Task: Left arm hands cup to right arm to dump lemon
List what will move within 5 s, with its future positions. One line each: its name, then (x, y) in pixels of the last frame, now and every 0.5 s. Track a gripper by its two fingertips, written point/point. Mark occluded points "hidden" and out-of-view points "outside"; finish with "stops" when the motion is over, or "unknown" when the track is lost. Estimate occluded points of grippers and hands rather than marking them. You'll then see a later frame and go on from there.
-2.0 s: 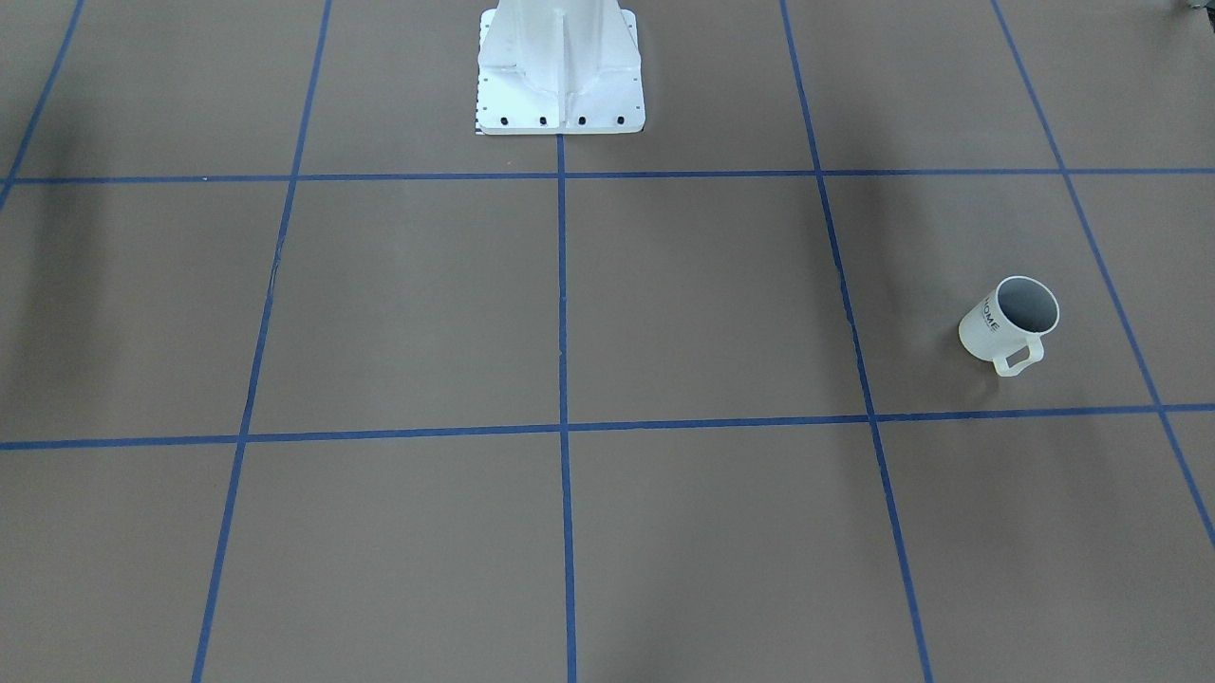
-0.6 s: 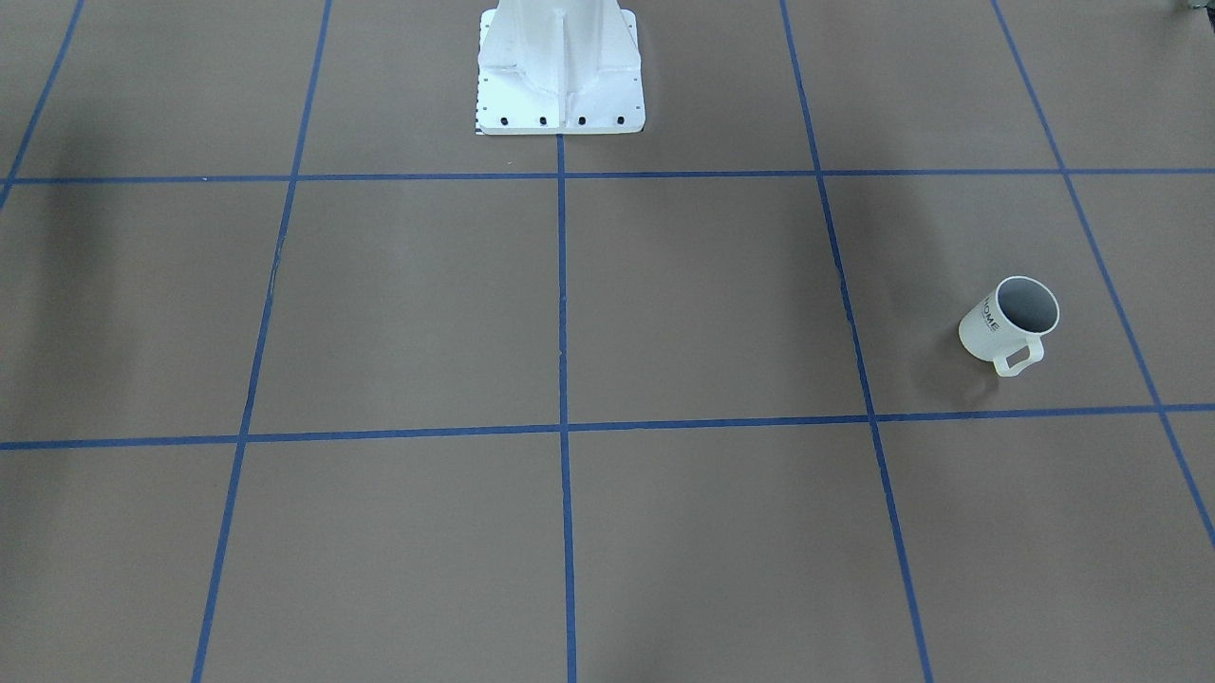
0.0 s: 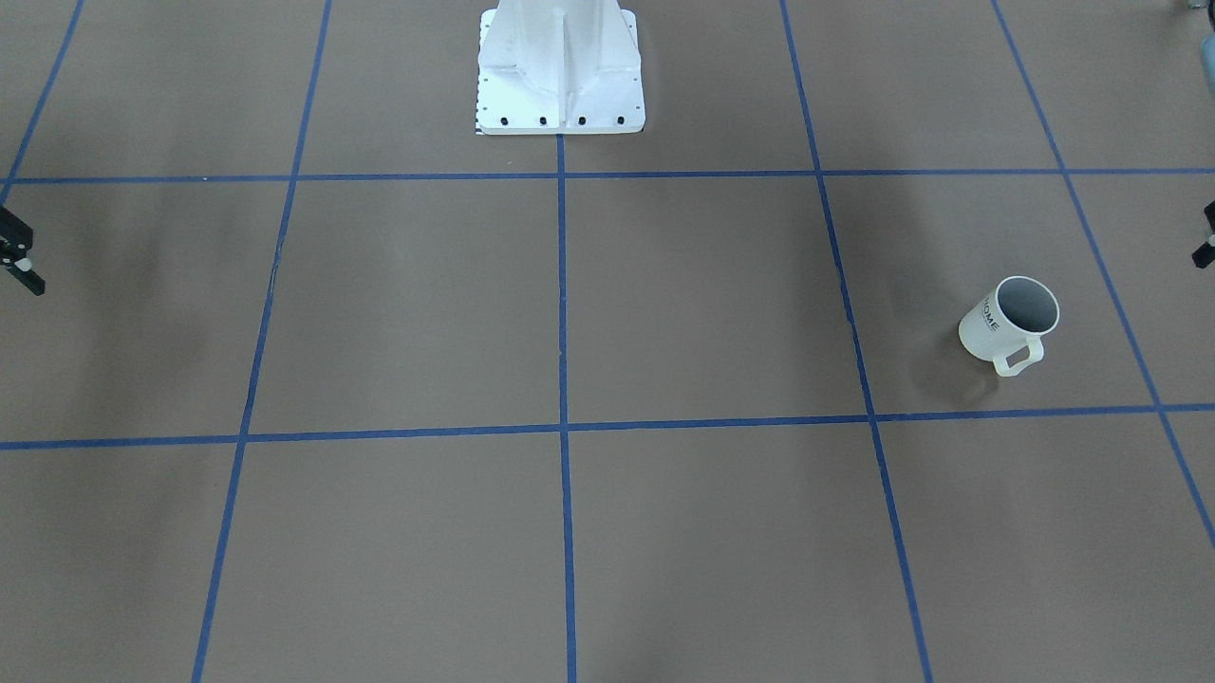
white HOME mug: (1008, 323) (1008, 323) (1008, 323) (1006, 323) (1004, 324) (987, 328) (948, 337) (879, 364) (799, 352) (717, 333) (635, 314)
robot's left gripper: outside/(1201, 266) (1154, 307)/(1084, 292) (1110, 315)/(1043, 305) (1086, 323)/(1036, 314) (1056, 323)/(1038, 319) (1041, 321)/(1039, 320) (996, 328)/(994, 328) (928, 349)/(927, 349) (857, 350)/(855, 350) (770, 329)/(768, 329) (687, 298)/(685, 298)
robot's right gripper: (37, 293)/outside (110, 292)/(24, 333) (132, 294)/(47, 335) (136, 295)/(52, 336) (138, 299)/(52, 339) (147, 302)/(61, 345) (193, 317)/(108, 368) (300, 341)/(215, 393) (459, 312)/(378, 358) (556, 265)/(493, 300) (604, 261)/(547, 293)

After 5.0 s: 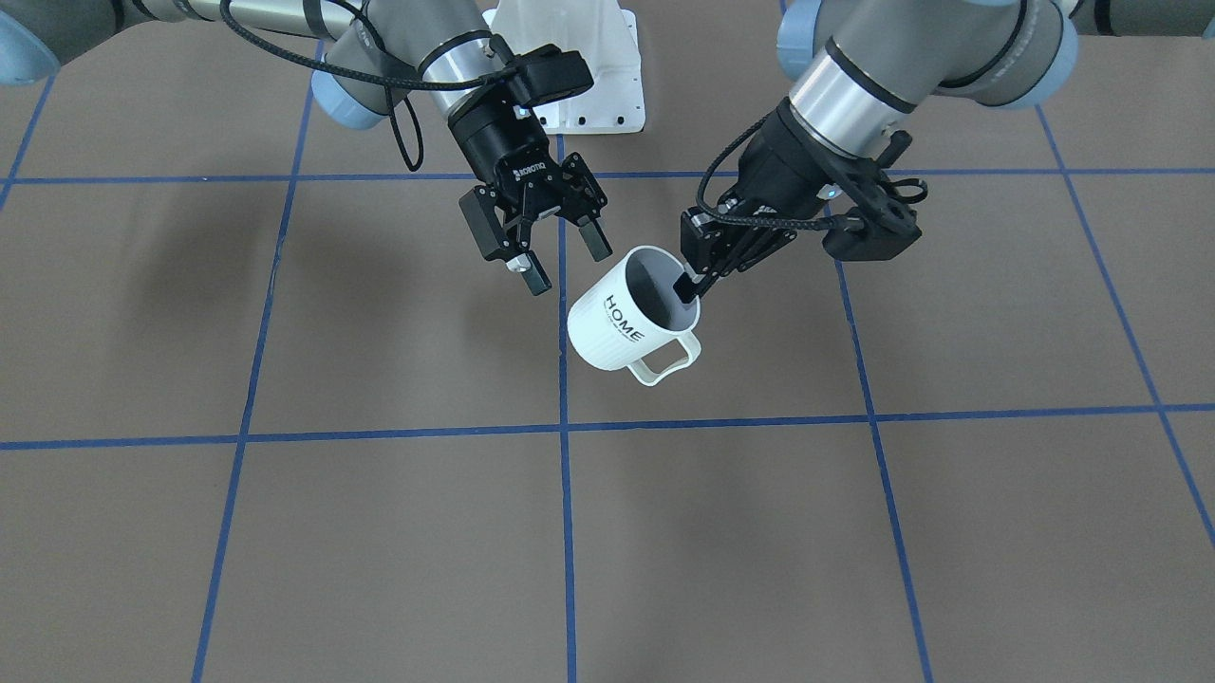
white HOME mug: (632, 313) (610, 292) (588, 270) (577, 261) (571, 257) (565, 253) (522, 280) (471, 313) (421, 346) (260, 318) (124, 275)
yellow-green lemon: hidden hidden hidden hidden hidden hidden hidden hidden (414, 343) (269, 310) hidden
robot's left gripper: (685, 297)/(683, 297) (651, 278)/(649, 278) (634, 259)/(631, 259) (629, 241)/(627, 241) (625, 226)/(623, 226) (642, 224)/(614, 220) (746, 220)/(678, 206) (868, 271)/(803, 253) (990, 322)/(913, 305) (1096, 330)/(1010, 307) (1137, 319)/(1050, 297)
robot's right gripper: (604, 261)/(547, 293) (606, 259)/(547, 290) (603, 260)/(545, 291) (603, 260)/(543, 290) (602, 261)/(544, 290) (586, 271)/(534, 298) (569, 279)/(512, 308) (530, 311)/(462, 339) (460, 352)/(383, 377) (322, 344)/(238, 363) (179, 269)/(95, 278)

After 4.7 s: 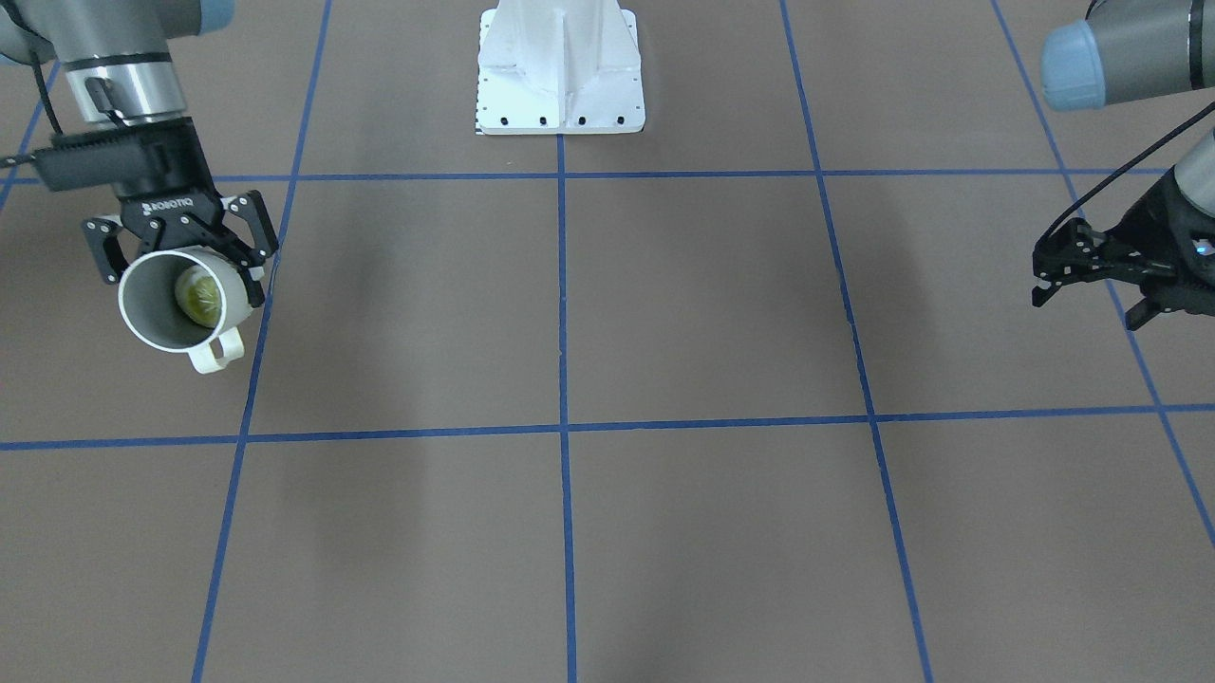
white HOME mug: (184, 304) (72, 251) hidden hidden hidden hidden hidden hidden hidden hidden hidden
robot's right gripper: (258, 311)/(174, 326) (123, 251)/(43, 260) outside outside outside outside outside outside outside outside outside

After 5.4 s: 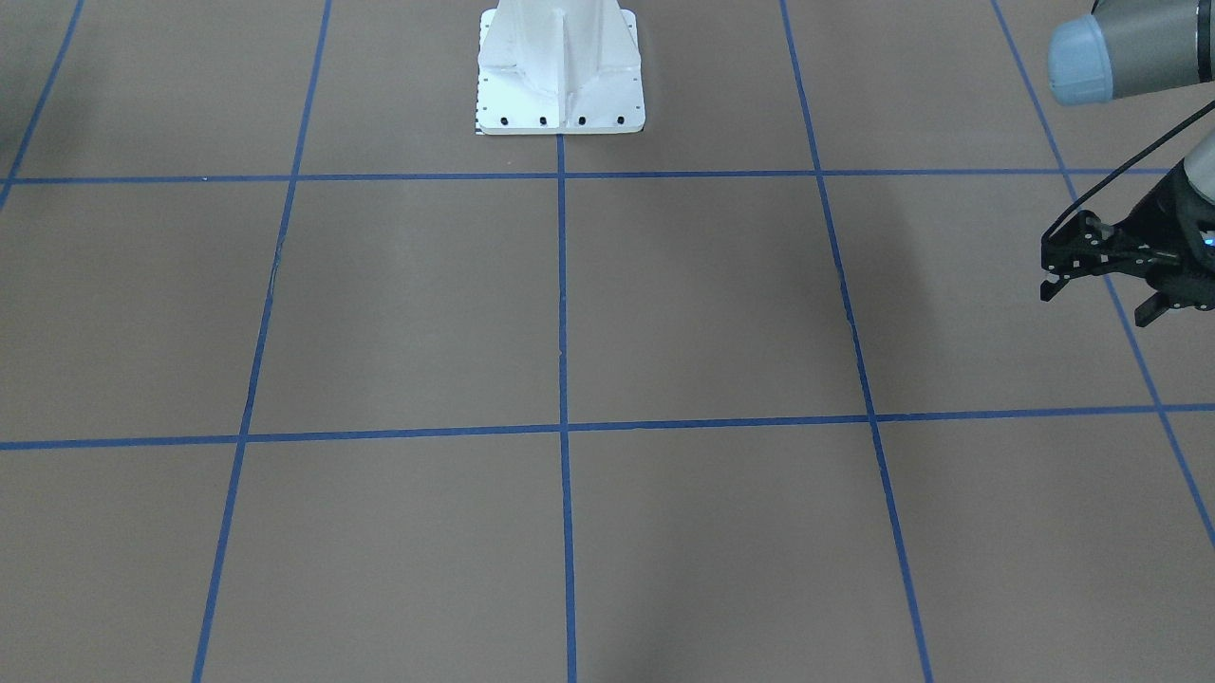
white HOME mug: hidden hidden hidden hidden hidden hidden hidden hidden hidden (2, 404) (82, 413)
robot's left gripper: (1134, 321)/(1046, 296) (1134, 321)/(1046, 296) (1134, 320)/(1046, 295) (1134, 320)/(1046, 295) (1133, 319)/(1046, 295) (1133, 318)/(1046, 294) (1131, 318)/(1045, 293) (1123, 326)/(1035, 298) (1070, 339)/(984, 306) (981, 325)/(900, 309) (819, 285)/(744, 279)
robot's right gripper: outside outside outside outside outside outside outside outside outside outside (96, 427)/outside

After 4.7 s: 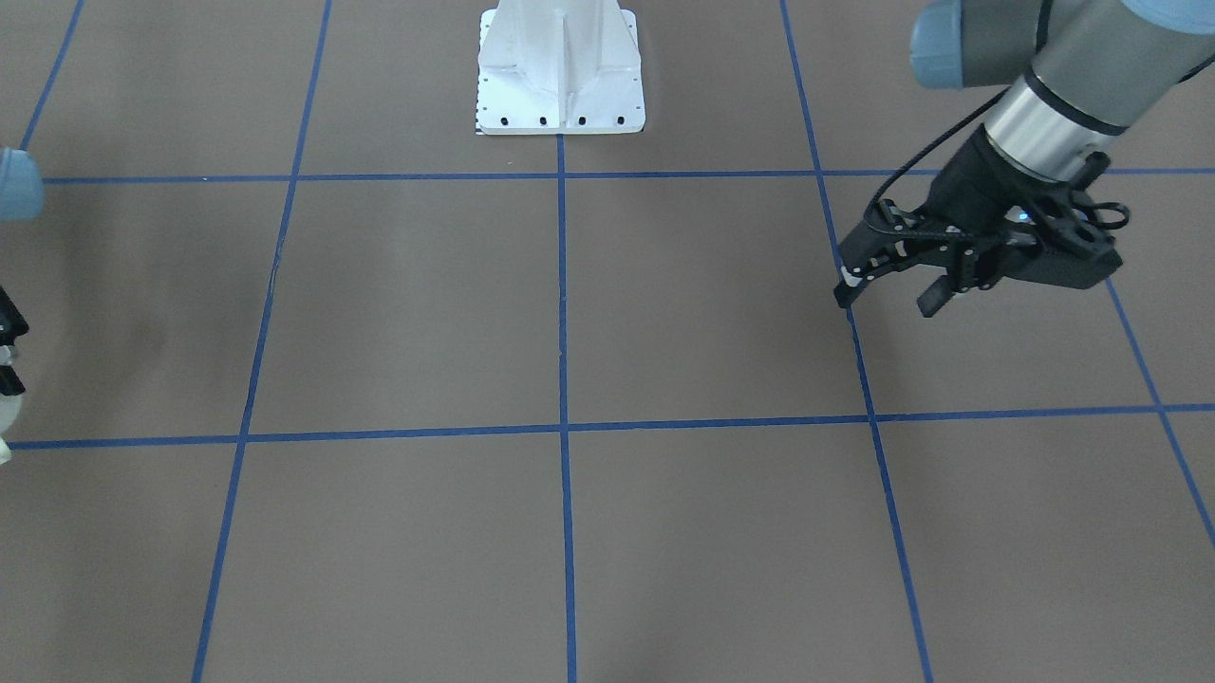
white HOME mug: (2, 404) (152, 421) (303, 422) (457, 383) (509, 354) (540, 329) (544, 324) (548, 319) stops
robot's left gripper: (916, 311)/(839, 301) (769, 265)/(695, 263) (725, 265)/(651, 270) (710, 283)/(639, 294) (693, 300)/(626, 315) (655, 300)/(603, 309) (616, 291)/(585, 295) (609, 287)/(578, 290) stops
robot's right gripper: (11, 399)/outside (177, 446)/(76, 488) (353, 448)/(263, 473) (487, 414)/(410, 426) (549, 374)/(475, 381) (562, 360)/(490, 367) (569, 353)/(497, 359) (572, 350)/(501, 355) stops

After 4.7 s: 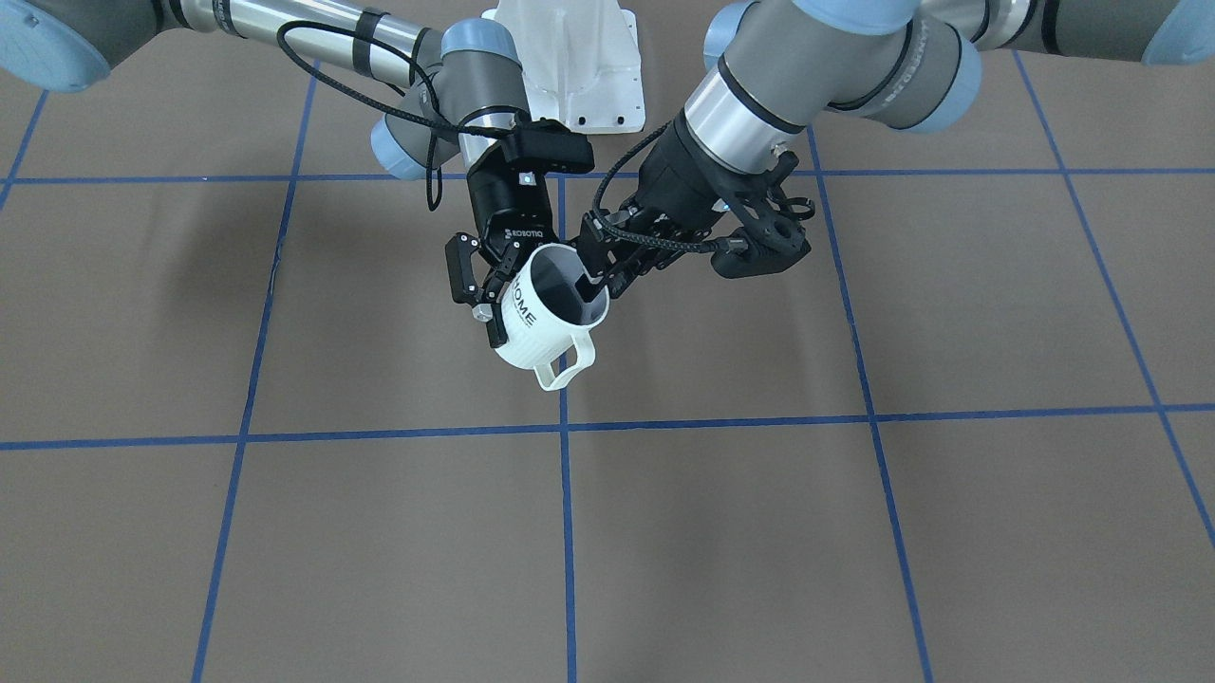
white HOME mug: (551, 311) (550, 319) (549, 326) (549, 330) (559, 342) (596, 376) (647, 409) (743, 422) (847, 414) (916, 372) (984, 329)
robot's left gripper: (607, 291)/(582, 294) (601, 303)/(594, 304) (602, 315)/(598, 315) (601, 316)/(598, 316) (607, 323)/(603, 323) (632, 351)/(628, 351) (699, 398)/(695, 399) (783, 419)/(780, 419) (895, 408)/(891, 408) (1011, 359)/(1008, 359) (1073, 307)/(1069, 307)
robot's right gripper: (573, 343)/(503, 348) (573, 343)/(503, 348) (573, 336)/(494, 341) (572, 312)/(496, 313) (565, 254)/(487, 256) (562, 228)/(479, 228) (539, 254)/(450, 250) (496, 329)/(400, 322) (395, 414)/(291, 402) (292, 476)/(168, 486) (158, 509)/(10, 543)

